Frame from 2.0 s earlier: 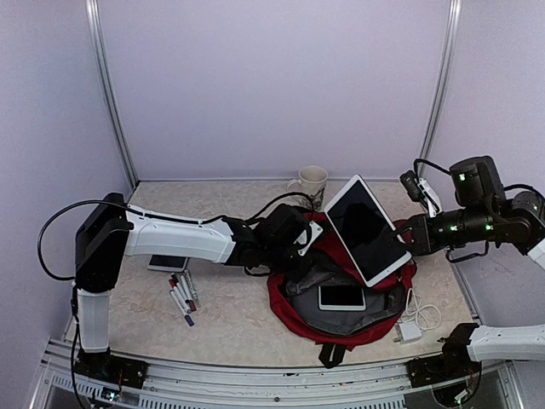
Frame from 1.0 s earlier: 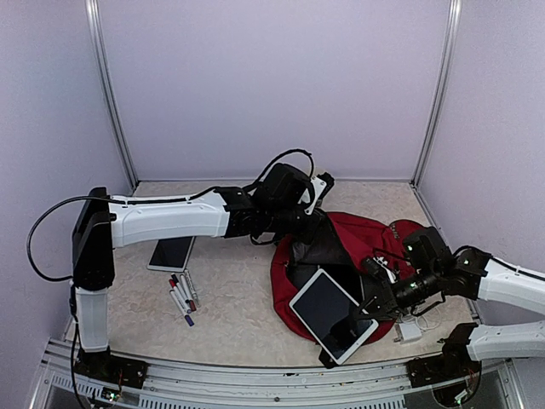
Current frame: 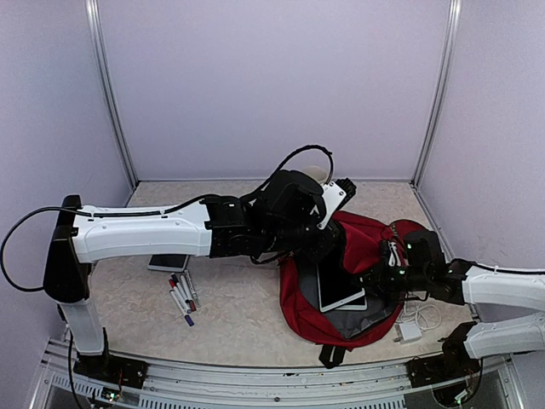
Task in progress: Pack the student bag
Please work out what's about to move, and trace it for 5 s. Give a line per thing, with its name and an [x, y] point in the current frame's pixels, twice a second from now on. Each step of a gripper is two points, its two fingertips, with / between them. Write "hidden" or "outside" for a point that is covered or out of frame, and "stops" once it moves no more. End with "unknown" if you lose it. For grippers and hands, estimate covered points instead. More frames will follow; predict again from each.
white tablet with black screen: [173, 247] [173, 247] [173, 247] [173, 247] [173, 247] [182, 246] [207, 245] [231, 250] [245, 252] [245, 252] [241, 256]
white pen with green tip: [192, 288] [192, 288] [192, 288] [192, 288] [192, 288] [196, 287] [206, 288] [214, 291] [219, 295] stops
robot's left gripper: [336, 229]/[338, 231] [338, 232]/[340, 234] [325, 240]/[344, 257] [257, 204]/[289, 216] [149, 235]/[176, 226] [157, 245]/[179, 236] [196, 238]/[219, 234] [217, 246]/[240, 244] [228, 265]/[251, 264] [212, 253]/[235, 249] [222, 255]/[240, 253]
robot's right gripper: [354, 279]/[355, 280] [363, 259]/[374, 269] [379, 224]/[392, 233] [336, 222]/[350, 226] [293, 247]/[308, 246] [291, 246]/[307, 245] [266, 267]/[282, 264] [253, 261]/[269, 259] [255, 260]/[269, 259] [254, 255]/[268, 254] [249, 259]/[262, 256]

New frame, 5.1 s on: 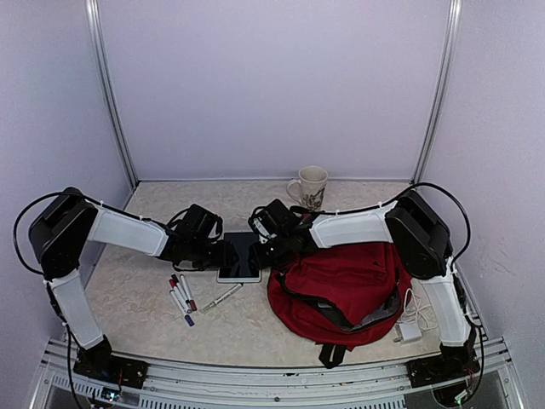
white tablet with black screen: [240, 257] [244, 288] [244, 309] [241, 310] [242, 309] [249, 323] [251, 332] stops
white pen with green tip: [221, 297] [226, 313] [214, 323] [214, 323] [214, 323] [211, 324] [206, 328] stops
robot's left gripper: [220, 263]/[238, 260] [228, 303]/[249, 304] [218, 311]/[244, 312] [206, 278]/[231, 277] [213, 281]/[234, 281] [213, 300]/[235, 301] [211, 314]/[234, 316] [212, 319]/[235, 321] stops
robot's right gripper: [249, 264]/[261, 260] [255, 288]/[266, 282] [252, 309]/[264, 300] [265, 342]/[277, 332] [278, 337]/[290, 333] [281, 327]/[294, 325] [295, 346]/[310, 342] [285, 348]/[302, 347] [292, 348]/[310, 342] [281, 357]/[299, 356] [279, 336]/[296, 337]

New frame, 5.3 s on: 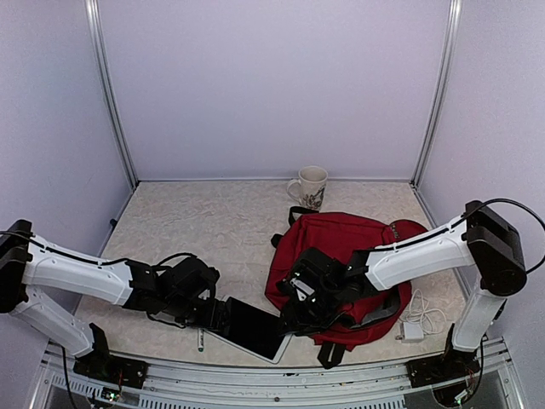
white tablet with black screen: [251, 330] [249, 324] [249, 323] [252, 312] [274, 302] [287, 301] [291, 299] [294, 297] [295, 295] [295, 293] [291, 288]
red backpack: [339, 280] [340, 272] stops
robot's left gripper: [210, 321]/[231, 323] [207, 322]/[229, 324] [208, 322]/[229, 323] [210, 321]/[231, 322] [233, 314]/[255, 315] [247, 307]/[267, 308] [250, 304]/[271, 305] stops
robot's right gripper: [277, 331]/[295, 332] [268, 309]/[285, 310] [266, 308]/[284, 309] [260, 285]/[278, 285] [281, 272]/[299, 272] [300, 277]/[320, 279] [298, 277]/[325, 279] [297, 268]/[326, 267] [312, 271]/[332, 271] [317, 275]/[324, 276] [301, 265]/[305, 266]

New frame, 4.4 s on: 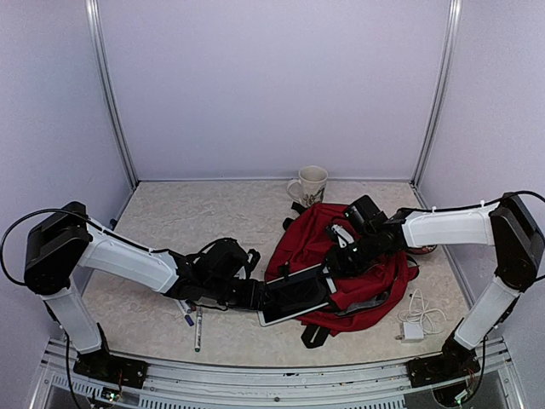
white tablet with black screen: [295, 295] [292, 289] [289, 284] [318, 268] [349, 252] [352, 253] [334, 257] [330, 255] [337, 253] [348, 252] [337, 282]
red backpack: [340, 269] [340, 269] [340, 269] [339, 269] [338, 269] [316, 275] [298, 281] [296, 283] stops
robot's left gripper: [255, 302]/[274, 302] [253, 301]/[273, 302] [250, 301]/[271, 302] [235, 250]/[261, 250] [272, 259]/[295, 263] [266, 268]/[266, 268] [220, 302]/[244, 305] [275, 316]/[298, 348] [263, 303]/[275, 321] [269, 262]/[270, 263] [282, 226]/[282, 226]
robot's right gripper: [317, 275]/[326, 275] [305, 264]/[308, 264] [296, 262]/[298, 263] [327, 237]/[328, 238] [378, 222]/[379, 223] [372, 238]/[373, 239] [345, 240]/[347, 241] [346, 233]/[348, 234] [351, 235]/[352, 235] [373, 212]/[374, 213] [353, 276]/[354, 276]

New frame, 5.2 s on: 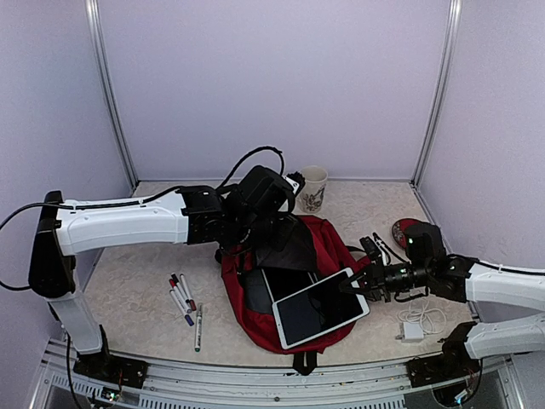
white tablet with black screen: [320, 308] [318, 267] [288, 282] [279, 293] [278, 291] [278, 276] [280, 268] [284, 272] hidden hidden hidden
robot's left gripper: [286, 224]/[287, 224] [306, 238]/[306, 238] [297, 224]/[297, 224] [291, 224]/[292, 225] [288, 226]/[288, 226] [288, 226]/[288, 226] [285, 227]/[285, 227] [283, 263]/[289, 268] [282, 236]/[308, 260] [240, 231]/[268, 236] [237, 241]/[247, 243]
robot's right gripper: [340, 287]/[341, 288] [342, 258]/[342, 260] [297, 272]/[311, 282] [293, 313]/[317, 309] [291, 336]/[297, 328] [274, 318]/[277, 313] [265, 293]/[270, 286] [307, 300]/[309, 286] [354, 247]/[371, 250] [348, 264]/[357, 264] [346, 247]/[347, 247]

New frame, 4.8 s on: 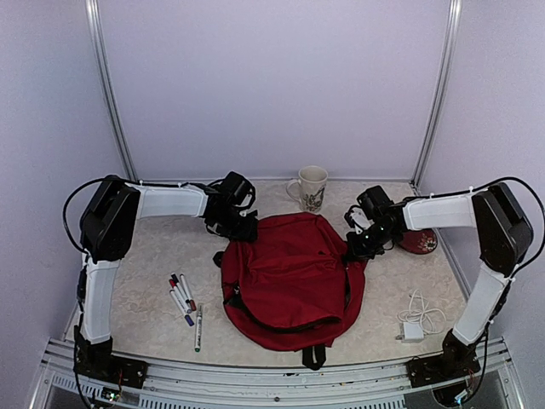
red backpack: [293, 281] [298, 279] [299, 279] [300, 279] [301, 279] [301, 278] [300, 277] [299, 275] [298, 272] stops
robot's left gripper: [240, 235]/[256, 238] [231, 257]/[244, 258] [209, 244]/[238, 243] [222, 259]/[241, 258] [232, 258]/[235, 258] [232, 257]/[234, 257] [231, 256]/[232, 256] [230, 255]/[231, 255] [216, 241]/[246, 246] [249, 221]/[266, 239] [289, 281]/[294, 295]
robot's right gripper: [348, 256]/[349, 256] [338, 216]/[343, 216] [293, 237]/[302, 230] [249, 310]/[256, 299] [254, 316]/[259, 306] [263, 308]/[264, 308] [274, 314]/[274, 314] [317, 305]/[318, 305] [317, 287]/[317, 287] [306, 267]/[306, 267] [305, 261]/[305, 261]

